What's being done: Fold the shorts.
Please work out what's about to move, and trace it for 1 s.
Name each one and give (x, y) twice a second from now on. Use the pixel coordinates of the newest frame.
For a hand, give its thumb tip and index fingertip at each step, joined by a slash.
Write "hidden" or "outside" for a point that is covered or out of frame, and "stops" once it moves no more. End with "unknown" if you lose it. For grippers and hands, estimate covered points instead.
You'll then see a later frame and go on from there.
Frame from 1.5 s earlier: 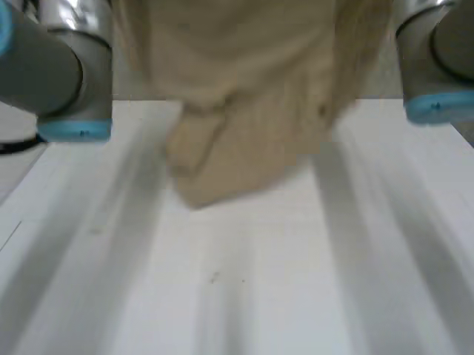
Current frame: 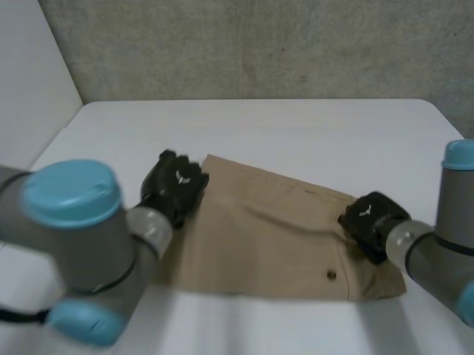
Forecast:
tan shorts: (273, 238) (280, 209) (280, 209)
left black robot hand: (199, 200)/(206, 177) (216, 156)/(222, 131) (196, 176)/(219, 106)
right black robot hand: (350, 236)/(341, 220) (363, 194)/(352, 160) (387, 239)/(362, 174)

